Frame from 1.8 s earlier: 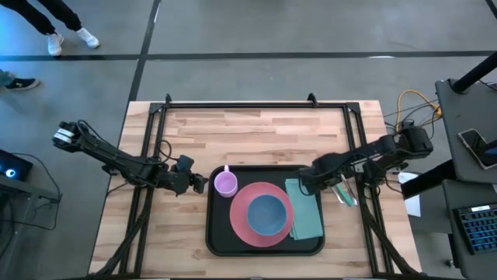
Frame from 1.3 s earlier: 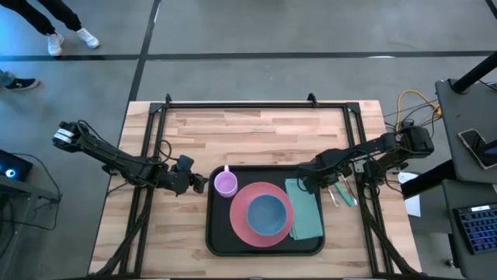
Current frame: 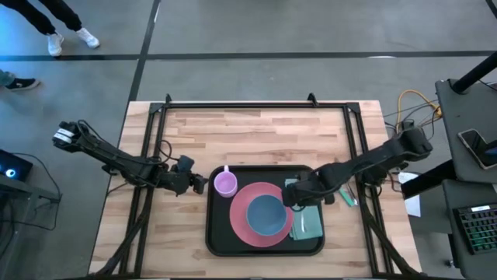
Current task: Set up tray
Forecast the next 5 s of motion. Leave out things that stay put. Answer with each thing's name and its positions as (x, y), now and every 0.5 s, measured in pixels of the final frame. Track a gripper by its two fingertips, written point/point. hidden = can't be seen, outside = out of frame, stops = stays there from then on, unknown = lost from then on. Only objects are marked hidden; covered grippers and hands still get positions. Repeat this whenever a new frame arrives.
robot's right gripper: (300, 204)/(300, 204) (299, 207)/(299, 207) (296, 206)/(298, 206) (300, 196)/(308, 196) (325, 182)/(330, 181) (341, 175)/(346, 174) (339, 166)/(344, 166) (333, 161)/(338, 162) (332, 158)/(337, 159) (329, 144)/(332, 145) (336, 163)/(341, 163)

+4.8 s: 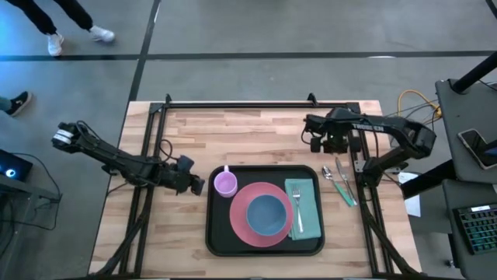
silver knife: (346, 181) (346, 181) (346, 180) (329, 163) (318, 158) (318, 158) (318, 158) (318, 158) (317, 159) (313, 159) (313, 159)
robot's right gripper: (333, 154)/(337, 154) (340, 168)/(345, 166) (340, 167)/(344, 166) (322, 154)/(325, 153) (303, 130)/(306, 129) (309, 148)/(313, 146) (317, 162)/(326, 156) (316, 164)/(320, 160) (316, 161)/(317, 160) (306, 147)/(306, 147) (313, 158)/(318, 155)

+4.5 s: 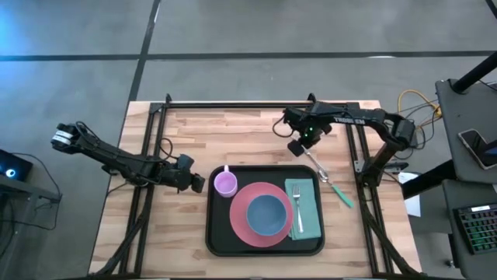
silver knife: (313, 159) (313, 159) (312, 159) (312, 161) (309, 150) (308, 170) (308, 195) (304, 206) (303, 210) stops
robot's right gripper: (306, 147)/(306, 147) (313, 158)/(318, 155) (307, 160)/(313, 155) (309, 159)/(309, 158) (307, 151)/(307, 150) (308, 158)/(309, 158) (305, 196)/(305, 196) (303, 206)/(303, 206) (301, 211)/(303, 211) (303, 207)/(311, 206) (329, 199)/(337, 196)

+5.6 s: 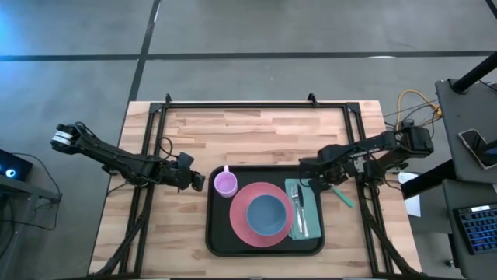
spoon with green handle: (335, 190) (333, 191) (326, 193) (312, 207) stops
robot's left gripper: (202, 175)/(207, 177) (202, 175)/(207, 177) (202, 175)/(207, 177) (201, 175)/(207, 177) (201, 175)/(207, 177) (201, 175)/(207, 177) (204, 175)/(209, 177) (202, 172)/(206, 173) (208, 162)/(207, 165) (201, 157)/(199, 163) (191, 158)/(189, 165)
robot's right gripper: (329, 189)/(336, 185) (331, 189)/(333, 188) (322, 188)/(323, 188) (305, 204)/(305, 204) (309, 205)/(310, 205) (306, 205)/(311, 205) (287, 183)/(293, 180) (283, 152)/(287, 146) (296, 170)/(295, 164) (315, 168)/(313, 163) (317, 164)/(317, 160)

